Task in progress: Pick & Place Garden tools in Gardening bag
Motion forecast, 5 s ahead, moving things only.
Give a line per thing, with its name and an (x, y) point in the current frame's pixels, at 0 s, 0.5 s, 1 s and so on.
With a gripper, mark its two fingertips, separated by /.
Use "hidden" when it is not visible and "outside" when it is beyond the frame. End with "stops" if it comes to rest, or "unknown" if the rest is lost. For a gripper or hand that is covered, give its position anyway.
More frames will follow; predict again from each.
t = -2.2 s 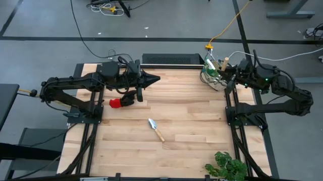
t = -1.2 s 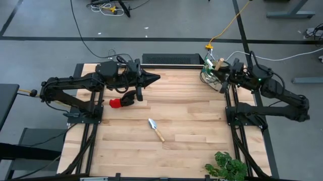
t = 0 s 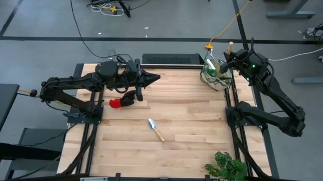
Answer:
wooden-handled garden tool: (228, 54) (227, 55) (229, 57) (232, 60) (230, 64) (225, 68) (222, 71) stops
robot's right gripper: (224, 52)/(226, 51) (224, 54)/(226, 53) (224, 56)/(226, 55) (229, 58)/(231, 57) (226, 62)/(228, 61) (221, 64)/(223, 64) (219, 68)/(221, 67) (219, 68)/(221, 67) (219, 68)/(221, 67) (217, 70)/(222, 68) (216, 69)/(222, 67)

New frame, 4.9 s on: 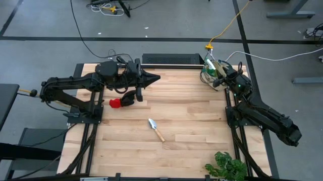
robot's left gripper: (160, 77)/(160, 77) (160, 76)/(160, 76) (160, 76)/(160, 76) (160, 77)/(160, 77) (160, 78)/(160, 78) (160, 78)/(160, 78) (160, 78)/(160, 78) (160, 79)/(160, 79) (160, 94)/(160, 94) (160, 103)/(160, 103) (160, 109)/(160, 110)
robot's right gripper: (216, 70)/(222, 67) (217, 66)/(223, 63) (221, 63)/(227, 60) (219, 66)/(224, 61) (217, 68)/(220, 65) (217, 68)/(217, 68) (213, 71)/(213, 71) (210, 78)/(210, 78) (205, 83)/(205, 83) (202, 86)/(202, 86) (203, 89)/(203, 89)

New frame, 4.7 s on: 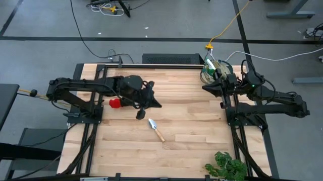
robot's left gripper: (161, 106)/(161, 107) (159, 113)/(159, 113) (156, 124)/(156, 124) (155, 129)/(155, 129) (155, 129)/(155, 129) (155, 132)/(155, 132) (156, 133)/(155, 134) (158, 131)/(155, 134) (160, 130)/(154, 135) stops

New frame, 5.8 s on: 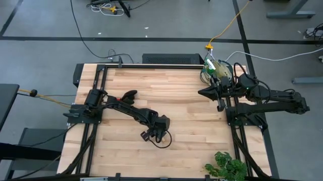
small trowel with wooden handle: (156, 130) (156, 130) (156, 129) hidden hidden hidden hidden (165, 98) (171, 89) (173, 87) (174, 85)
robot's left gripper: (161, 131)/(157, 134) (158, 133)/(156, 135) (158, 133)/(156, 135) (157, 131)/(155, 132) (157, 129)/(155, 130) (155, 121)/(153, 123) (156, 107)/(155, 110) (170, 96)/(170, 98) (174, 87)/(174, 90) (176, 84)/(176, 87) (177, 82)/(177, 85)
robot's right gripper: (198, 92)/(198, 92) (198, 92)/(198, 92) (198, 92)/(198, 92) (198, 92)/(198, 92) (198, 92)/(198, 92) (198, 92)/(198, 92) (198, 91)/(198, 91) (200, 87)/(200, 87) (200, 85)/(200, 85) (194, 81)/(194, 81) (192, 76)/(192, 76)

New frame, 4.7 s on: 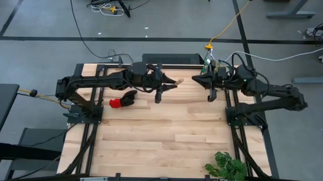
robot's left gripper: (177, 83)/(177, 86) (178, 81)/(178, 84) (178, 81)/(178, 84) (178, 81)/(178, 84) (178, 81)/(178, 84) (178, 80)/(178, 84) (178, 80)/(178, 84) (178, 80)/(178, 84) (178, 80)/(178, 85) (178, 79)/(178, 85) (173, 78)/(173, 84)
robot's right gripper: (192, 78)/(192, 78) (192, 77)/(192, 76) (188, 82)/(187, 74) (180, 83)/(179, 72) (176, 83)/(175, 73) (176, 82)/(175, 74) (176, 81)/(176, 75) (176, 79)/(176, 76) stops

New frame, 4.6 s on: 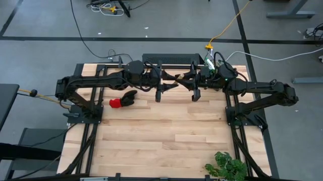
small trowel with wooden handle: (175, 82) (177, 82) (177, 82) (178, 83) (181, 82) (192, 76) (200, 72) (207, 68) (215, 62) (220, 62) (223, 64)
robot's left gripper: (178, 79)/(178, 85) (171, 77)/(171, 83) (165, 75)/(165, 79) (161, 75)/(161, 76) (160, 77)/(160, 77) (153, 78)/(153, 79) (140, 73)/(140, 73) stops
robot's right gripper: (176, 79)/(176, 77) (178, 79)/(178, 76) (178, 79)/(178, 76) (179, 80)/(179, 77) (180, 80)/(180, 77) (192, 72)/(192, 70) (199, 67)/(200, 65) (207, 62)/(208, 60) (214, 56)/(215, 55) (219, 54)/(221, 53) (222, 57)/(224, 56)

